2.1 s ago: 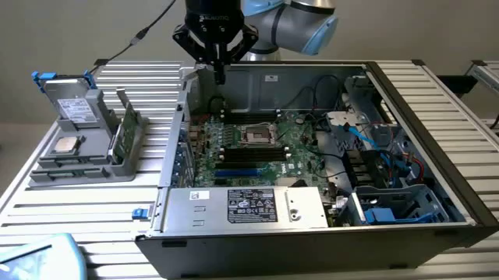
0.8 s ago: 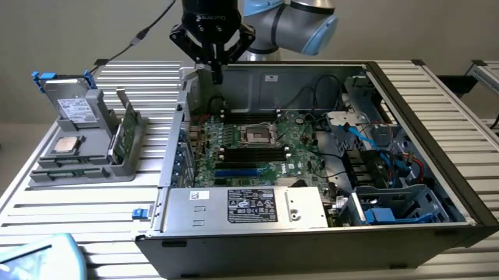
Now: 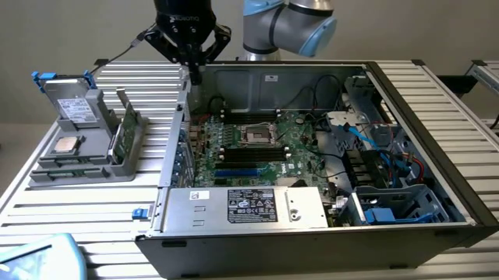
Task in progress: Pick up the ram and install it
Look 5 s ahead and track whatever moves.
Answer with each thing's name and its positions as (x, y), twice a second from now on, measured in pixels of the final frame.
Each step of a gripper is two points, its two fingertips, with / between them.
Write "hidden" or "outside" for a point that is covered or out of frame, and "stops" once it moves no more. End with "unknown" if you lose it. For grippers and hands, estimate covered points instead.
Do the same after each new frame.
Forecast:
gripper: (196, 81)/(196, 81) (183, 83)/(183, 83) (170, 86)/(169, 86) (157, 87)/(156, 87) (144, 88)/(143, 88) (130, 89)/(130, 89) (118, 91)/(118, 91) (105, 93)/(105, 93) (93, 95)/(93, 95) (81, 97)/(81, 97) (69, 99)/(69, 99)

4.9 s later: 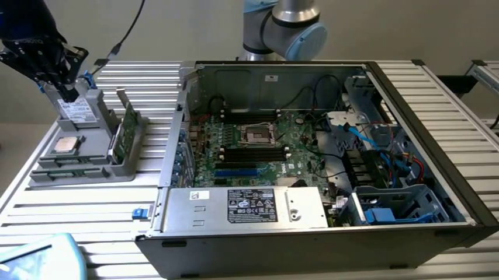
gripper: (72, 98)/(71, 98) (60, 100)/(59, 100) (49, 102)/(49, 102) (49, 102)/(49, 102) (49, 102)/(49, 102) (49, 102)/(49, 102) (50, 104)/(50, 104) (51, 106)/(51, 106) (52, 108)/(51, 108) stops

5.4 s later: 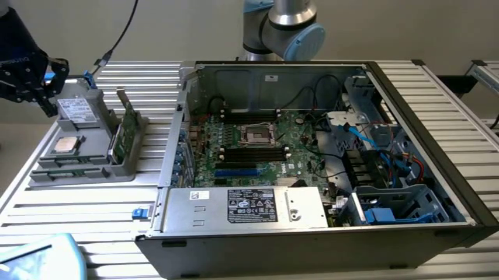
gripper: (53, 112)/(53, 112) (53, 113)/(53, 113) (53, 114)/(52, 114) (52, 114)/(52, 114) (51, 115)/(51, 115) (50, 117)/(50, 117) (49, 118)/(49, 118) (50, 119)/(49, 120) (50, 121)/(50, 121) stops

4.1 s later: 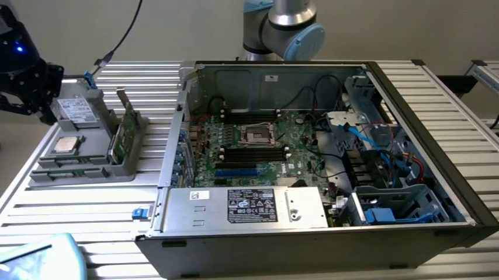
gripper: (50, 121)/(50, 122) (50, 123)/(50, 123) (51, 125)/(51, 125) (51, 126)/(51, 126) (52, 128)/(51, 128) (52, 130)/(52, 130) (53, 132)/(52, 132) (52, 133)/(52, 133) (53, 130)/(51, 136) stops

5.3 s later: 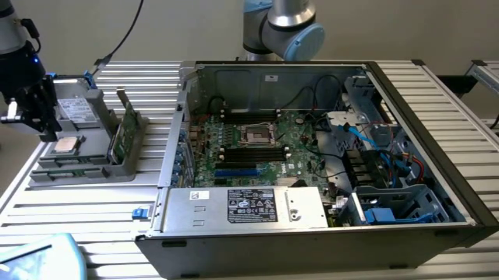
gripper: (55, 132)/(51, 140) (56, 136)/(52, 145) (58, 141)/(54, 150) (59, 146)/(56, 155) (61, 150)/(58, 159) (64, 153)/(60, 162) (66, 156)/(63, 165) (68, 159)/(65, 168) (70, 163)/(67, 172) (71, 167)/(68, 175) (73, 169)/(70, 178)

